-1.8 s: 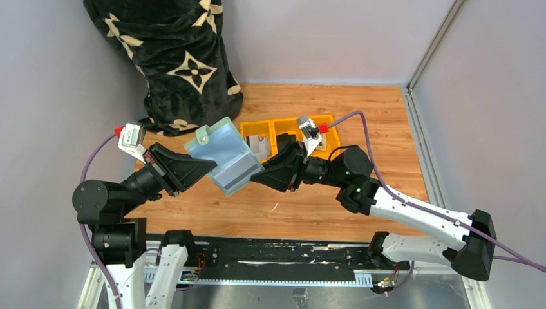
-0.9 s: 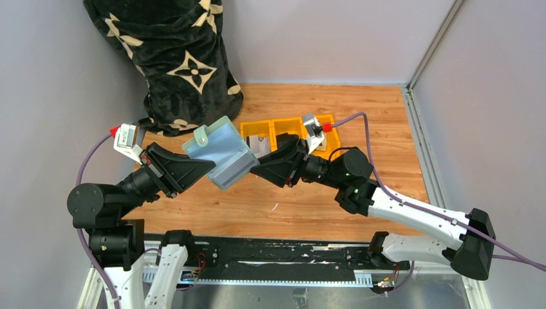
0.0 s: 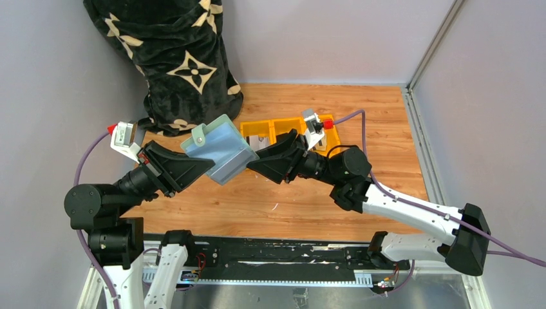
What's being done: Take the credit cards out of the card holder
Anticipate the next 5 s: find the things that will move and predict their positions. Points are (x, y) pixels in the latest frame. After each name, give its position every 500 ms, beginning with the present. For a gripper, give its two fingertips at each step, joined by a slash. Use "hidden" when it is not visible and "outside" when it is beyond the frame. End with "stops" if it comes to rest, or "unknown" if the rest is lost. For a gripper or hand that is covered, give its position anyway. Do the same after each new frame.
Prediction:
light green card holder: (219, 150) (222, 154) (224, 157) (224, 158) (223, 157) (223, 156) (222, 152) (226, 152) (227, 156) (229, 163) (238, 172)
black card: hidden hidden hidden hidden hidden hidden hidden hidden (240, 178) (240, 182) (247, 191)
robot's right gripper: (247, 163)/(248, 156) (248, 166)/(247, 159) (252, 184)/(248, 173) (254, 181)/(252, 176) (253, 180)/(252, 176) (251, 177)/(251, 174) (249, 171)/(249, 170) (249, 171)/(249, 166) (244, 170)/(242, 157) (238, 163)/(237, 156) (240, 164)/(240, 164)

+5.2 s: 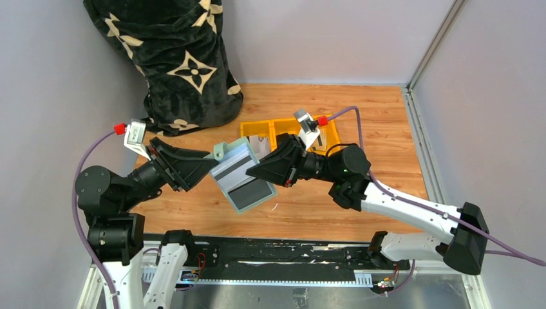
light green card holder: (241, 175) (240, 182) (235, 182) (230, 167) (227, 159) (225, 156) (224, 155) (229, 159) stops
white card with magnetic stripe: (235, 168) (231, 177) (224, 180) (223, 167) (220, 159) (219, 158) (218, 156) (224, 160) (229, 163) stops
black card: (250, 194) (251, 196) (247, 192) (243, 172) (241, 162) (241, 159) (240, 157) (246, 162) (251, 164) stops
robot's left gripper: (211, 153)/(217, 160) (219, 164)/(225, 177) (224, 179)/(225, 182) (220, 160)/(220, 160) (218, 153)/(219, 153) (218, 152)/(218, 152) (216, 149)/(216, 150) (220, 156)/(221, 157) stops
robot's right gripper: (246, 169)/(246, 168) (242, 176)/(242, 176) (232, 184)/(232, 182) (258, 152)/(260, 141) (234, 171)/(235, 167) (226, 167)/(226, 165) (225, 164)/(225, 164) (231, 169)/(231, 169) (239, 170)/(239, 170) (238, 168)/(237, 167) (239, 165)/(239, 165)

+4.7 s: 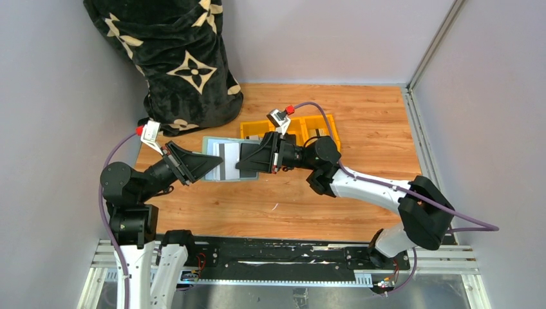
white card with magnetic stripe: (228, 161) (233, 162) (239, 162) (239, 161) (240, 161) (271, 145) hidden hidden hidden hidden hidden
robot's right gripper: (236, 165)/(235, 165) (242, 166)/(242, 166) (247, 166)/(247, 166) (247, 167)/(245, 166) (241, 161)/(241, 161) (275, 149)/(275, 149) (286, 137)/(286, 137) (256, 148)/(256, 148) (249, 148)/(255, 148) (247, 125)/(261, 123) (280, 150)/(282, 143)

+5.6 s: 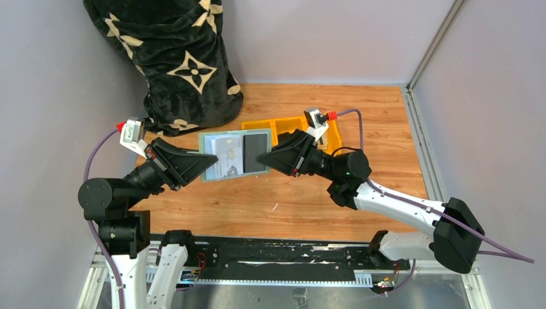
light green card holder: (235, 155) (242, 169) (236, 185) (226, 193) (222, 188) (224, 175) (226, 162) (248, 168) (252, 173) (255, 176) (254, 171)
black card: (255, 153) (253, 164) (245, 178) (234, 184) (229, 178) (227, 163) (224, 148) (239, 157) (242, 164) stops
robot's left gripper: (216, 155)/(216, 155) (210, 151)/(224, 169) (213, 161)/(226, 186) (225, 178)/(229, 190) (224, 179)/(225, 180) (219, 159)/(220, 159) (219, 155)/(224, 160) (234, 164)/(239, 173) (240, 176)/(241, 180) (239, 180)/(239, 180) (241, 172)/(243, 176)
robot's right gripper: (258, 157)/(256, 156) (257, 155)/(257, 155) (248, 180)/(248, 180) (237, 188)/(237, 188) (241, 192)/(243, 177) (244, 166)/(245, 155) (236, 151)/(236, 151) (250, 159)/(250, 159) (254, 169)/(254, 169) (248, 183)/(250, 176) (253, 172)/(253, 172)

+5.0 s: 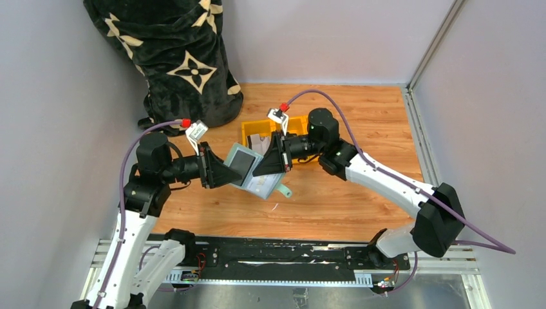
light green card holder: (254, 172) (255, 172) (253, 175) (249, 163) stops
black card: (241, 166) (243, 169) (244, 177) (241, 165) (241, 159) (241, 158) (241, 159) (244, 160) (253, 159) (267, 151) (281, 143)
robot's left gripper: (240, 173)/(242, 176) (247, 173)/(247, 175) (245, 178)/(245, 179) (241, 166)/(242, 167) (242, 160)/(243, 160) stops
robot's right gripper: (253, 173)/(253, 173) (257, 177)/(257, 177) (257, 179)/(257, 175) (271, 148)/(274, 140) (253, 157)/(255, 155) (249, 158)/(249, 157) (250, 158)/(250, 158) (254, 159)/(254, 159) (259, 160)/(259, 160) (254, 157)/(253, 156) (274, 146)/(274, 146)

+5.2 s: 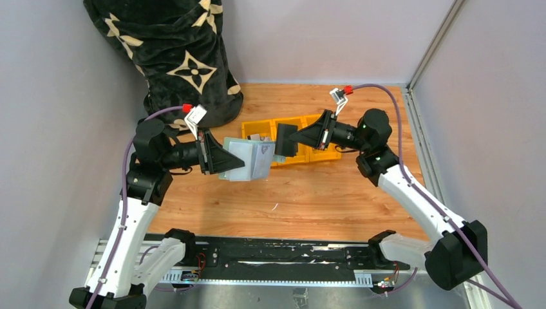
light green card holder: (247, 160) (246, 167) (245, 175) (245, 178) (245, 180) (244, 180) (246, 182) (251, 184) (252, 186) (247, 184) (245, 183)
robot's left gripper: (244, 163)/(244, 163) (238, 175)/(238, 176) (237, 178)/(237, 179) (237, 180)/(237, 181) (236, 183)/(236, 184) (235, 182)/(236, 183) (231, 175)/(232, 177) (233, 177)/(234, 187) (232, 181)/(233, 187) (230, 176)/(233, 185) (232, 181)/(232, 181)
robot's right gripper: (289, 136)/(289, 136) (300, 134)/(300, 134) (294, 136)/(294, 136) (284, 126)/(297, 125) (269, 155)/(266, 145) (251, 185)/(249, 176) (246, 178)/(246, 178) (255, 176)/(255, 176) (255, 178)/(255, 178) (250, 178)/(250, 177) (254, 174)/(256, 167)

